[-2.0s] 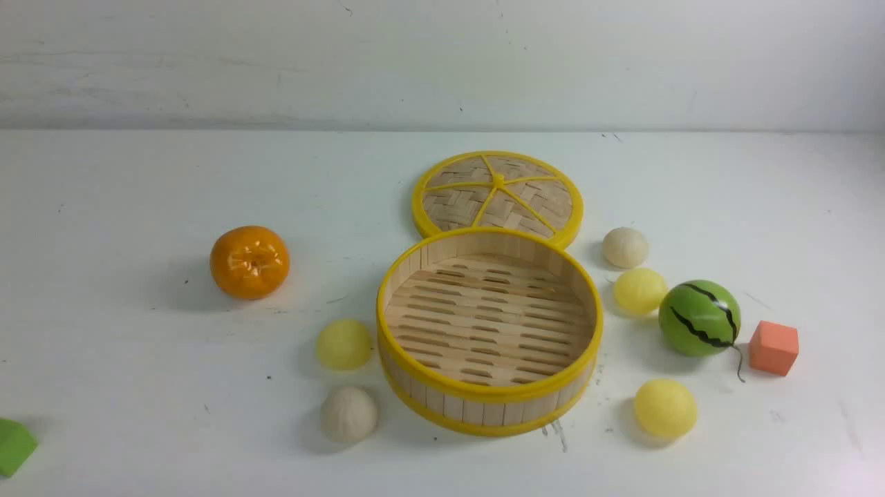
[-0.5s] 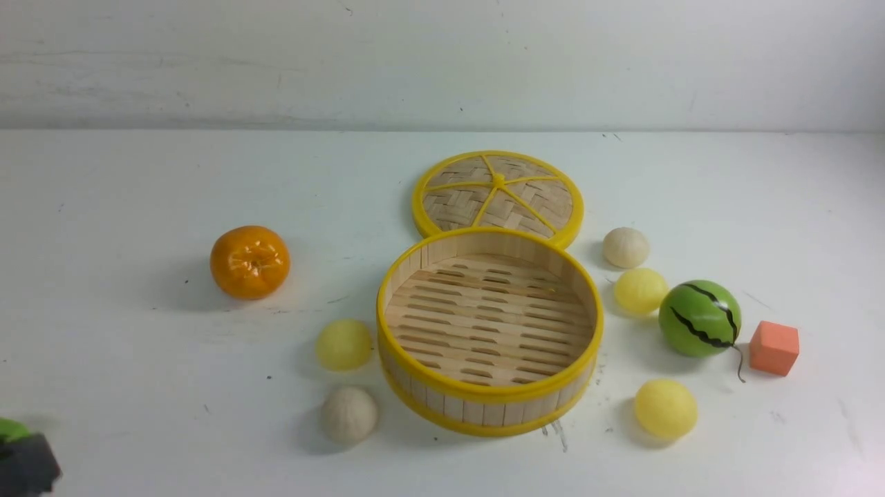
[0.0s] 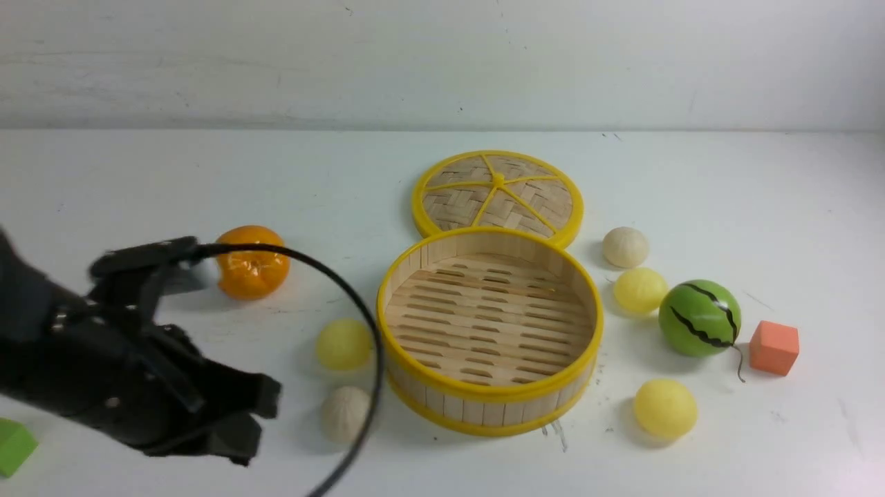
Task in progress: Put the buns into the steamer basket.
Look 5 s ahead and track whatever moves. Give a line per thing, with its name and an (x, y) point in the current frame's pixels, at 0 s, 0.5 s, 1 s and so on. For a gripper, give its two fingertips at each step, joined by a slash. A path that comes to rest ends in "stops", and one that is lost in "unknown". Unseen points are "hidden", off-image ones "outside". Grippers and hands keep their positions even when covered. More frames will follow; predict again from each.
white bun: (348, 414) (348, 414) (348, 414) (353, 402) (387, 354) (471, 358) stops
yellow bun: (344, 345) hidden hidden hidden (344, 345) (344, 345) (344, 345) (344, 345) (344, 345) (344, 345) (344, 315)
robot's left gripper: (242, 442)/(242, 442) (337, 396)/(338, 396) (335, 381)/(365, 390) (349, 396)/(364, 401) (396, 303)/(396, 303) (472, 348)/(477, 350) (424, 276)/(459, 289) (321, 344)/(322, 344) (330, 326)/(357, 330) (335, 332)/(359, 337) (342, 332)/(342, 332)

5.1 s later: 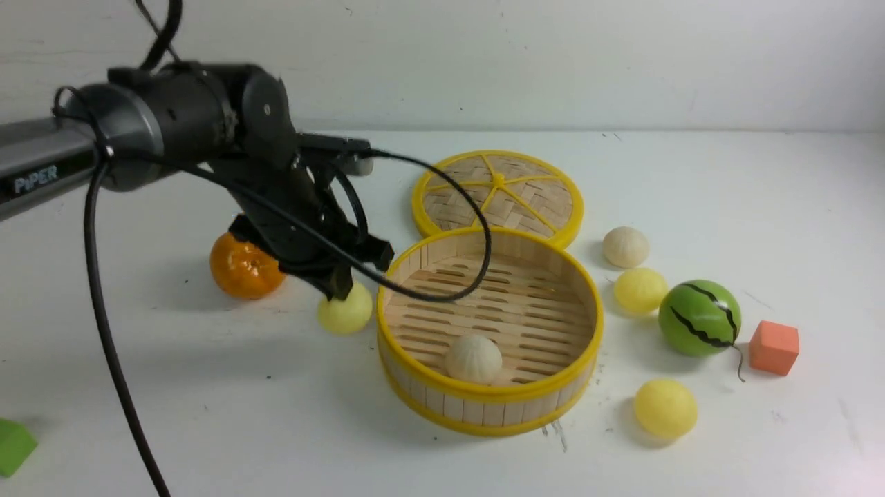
yellow bun: (344, 308) (419, 279) (426, 287) stops
robot's left gripper: (346, 295)/(346, 295) (424, 260)/(424, 260) (398, 259)/(441, 266) (340, 186)/(340, 186) (158, 414)/(158, 414) outside outside stops
robot's right gripper: outside outside outside outside outside outside outside (717, 415)/(744, 417) (670, 390)/(698, 387) (653, 396)/(679, 394) (663, 397)/(669, 397)

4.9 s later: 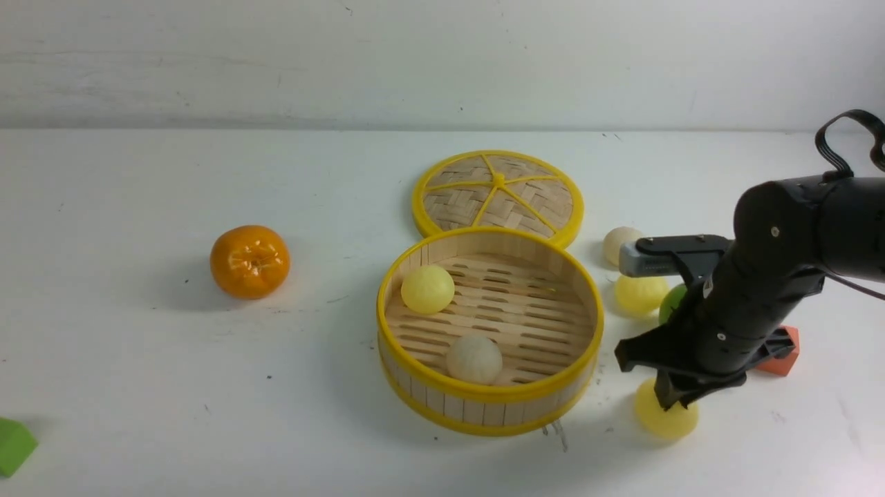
yellow bun: (665, 409) (638, 366) (580, 312) (550, 332) (543, 335) stops
yellow bun: (640, 291) (640, 291) (640, 291) (640, 291) (640, 291) (640, 291) (640, 290) (642, 290) (573, 237) (492, 268) (491, 273)
robot's right gripper: (658, 398)/(674, 396) (665, 342)/(667, 342) (567, 301)/(568, 301) (530, 315)/(563, 310) (647, 236)/(694, 229) (632, 267)/(660, 268) (627, 278)/(648, 278) (643, 283)/(644, 283) (582, 223)/(583, 223) (493, 263)/(495, 263) (524, 215)/(568, 207)

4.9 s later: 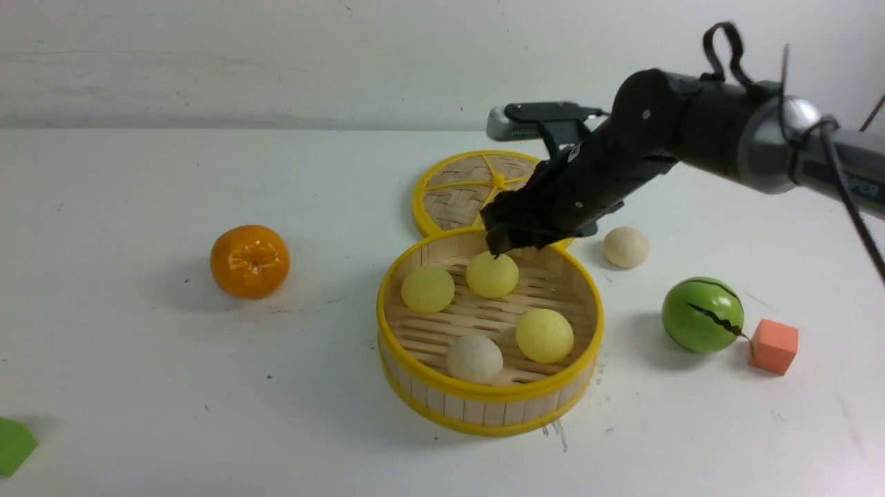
white bun: (625, 247) (625, 247) (627, 247) (627, 246) (633, 210) (584, 239) (543, 279) (541, 293) stops
robot's right gripper: (491, 248)/(529, 241) (637, 200)/(666, 199) (613, 231)/(636, 231) (619, 233)/(631, 232) (637, 200)/(639, 200) (552, 254)/(554, 253) (540, 263)/(543, 262) (538, 247)/(580, 241) (751, 258)/(758, 257) outside outside

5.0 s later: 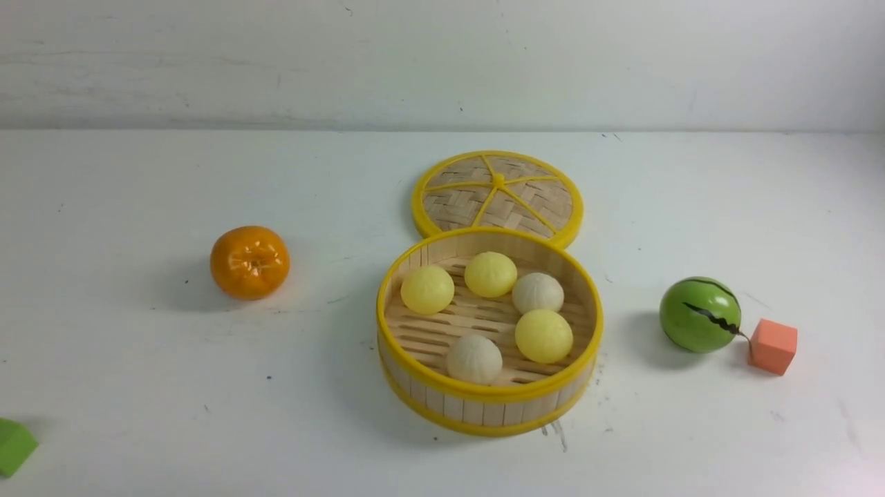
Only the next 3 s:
robot's left gripper: outside outside outside (84, 486)/(108, 496) outside stops

